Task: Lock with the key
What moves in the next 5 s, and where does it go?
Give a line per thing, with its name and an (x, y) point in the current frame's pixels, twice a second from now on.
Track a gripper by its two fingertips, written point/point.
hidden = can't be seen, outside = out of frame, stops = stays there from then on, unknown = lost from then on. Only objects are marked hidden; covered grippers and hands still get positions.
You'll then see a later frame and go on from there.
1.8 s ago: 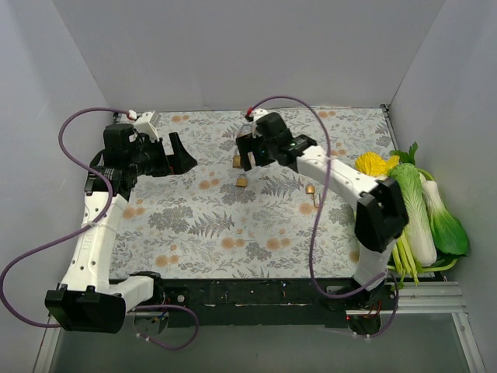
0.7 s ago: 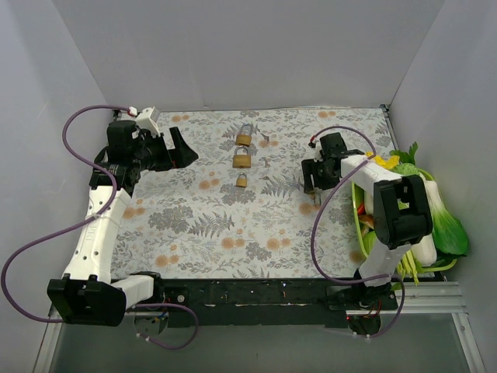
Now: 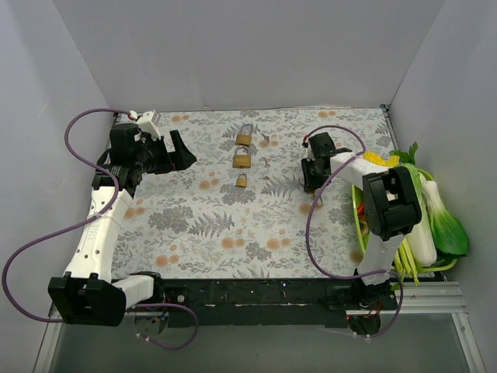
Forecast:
small brass padlock with long shackle: (315, 195) (295, 171) (278, 154) (269, 161) hidden hidden (271, 164) (270, 181) (269, 201) (267, 212) (267, 212)
small silver key: hidden hidden hidden hidden hidden hidden (277, 156) (280, 173) (282, 195) (281, 207) hidden
robot's left gripper: (171, 162)/(196, 157) (184, 163)/(205, 163) (233, 170)/(251, 174) (263, 171)/(275, 176) (264, 174)/(272, 177) (268, 178)/(273, 180) (267, 175)/(269, 176) (266, 187)/(268, 188) (259, 214)/(259, 216) (258, 220)/(258, 221) (258, 220)/(259, 222)
robot's right gripper: (306, 189)/(313, 188) (293, 161)/(296, 161) (273, 147)/(277, 149) (267, 154)/(271, 156) (267, 155)/(271, 157) (266, 156)/(270, 158) (260, 152)/(279, 161) (285, 146)/(301, 146) (294, 202)/(294, 181) (280, 221)/(276, 205) (272, 214)/(272, 213)

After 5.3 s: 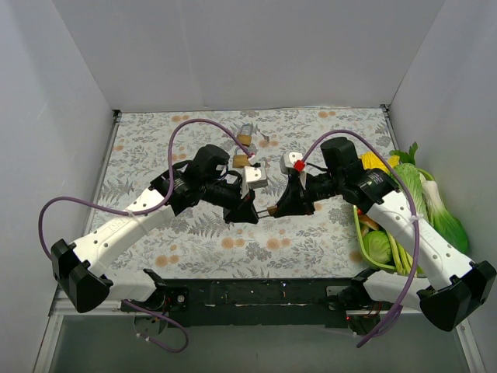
small brass padlock with long shackle: (266, 212) (263, 215) (260, 218) (259, 221) (259, 218) (261, 214) (262, 212) (262, 209) stops
robot's left gripper: (259, 219)/(259, 221) (256, 223)/(256, 224) (253, 226)/(253, 228) (254, 228)/(255, 229) (251, 226)/(252, 228) (253, 221)/(254, 223) (254, 216)/(254, 218) (253, 212)/(253, 214) stops
robot's right gripper: (272, 212)/(272, 212) (267, 215)/(267, 215) (263, 219)/(263, 218) (261, 221)/(261, 220) (261, 218)/(261, 218) (265, 212)/(265, 212) (268, 211)/(268, 210) (268, 208)/(268, 207) (270, 204)/(270, 203) (269, 205)/(269, 204) (265, 206)/(265, 206)

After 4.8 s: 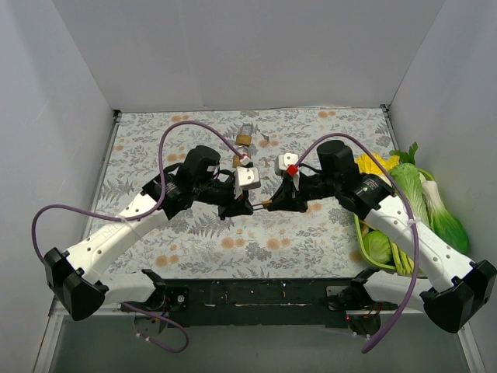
small brass padlock with long shackle: (262, 205) (258, 209) (254, 213) (252, 214) (257, 182) (262, 148) (253, 138) (248, 139) (245, 139) (245, 139) (242, 144)
robot's left gripper: (253, 211)/(254, 213) (250, 215)/(251, 216) (246, 219)/(247, 221) (247, 221)/(248, 222) (240, 198)/(244, 209) (227, 154)/(243, 160) (241, 142)/(250, 131) (244, 141)/(249, 130) (244, 143)/(248, 135) (245, 141)/(247, 137) (240, 144)/(242, 139)
robot's right gripper: (267, 204)/(267, 204) (262, 209)/(262, 208) (257, 214)/(257, 213) (254, 216)/(254, 215) (259, 205)/(259, 204) (274, 147)/(274, 147) (256, 142)/(257, 141) (248, 142)/(249, 142) (244, 142)/(245, 141) (243, 142)/(244, 142) (246, 154)/(256, 146)

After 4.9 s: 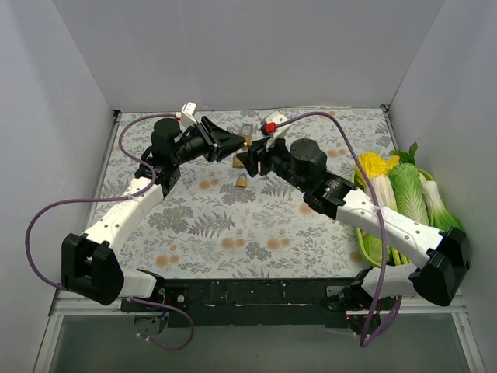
small brass padlock with long shackle: (243, 144) (239, 145) (240, 149) (240, 149) (230, 144) (226, 164) (236, 198) (240, 208) stops
small silver key: (248, 147) (245, 149) (246, 151) (246, 151) hidden hidden hidden hidden (263, 210) stops
robot's left gripper: (242, 143)/(244, 138) (239, 146)/(241, 141) (239, 151)/(242, 146) (239, 150)/(242, 146) (231, 142)/(234, 136) (224, 159)/(229, 155) (234, 201)/(241, 199) (237, 211)/(244, 210) (237, 211)/(245, 210) (237, 210)/(245, 209) (234, 208)/(252, 207)
robot's right gripper: (238, 153)/(252, 142) (246, 163)/(253, 155) (243, 157)/(249, 149) (244, 155)/(244, 155) (248, 164)/(248, 164) (267, 192)/(267, 192) (269, 204)/(269, 204) (267, 206)/(267, 206) (264, 208)/(266, 208) (258, 206)/(273, 207) (260, 198)/(279, 196)

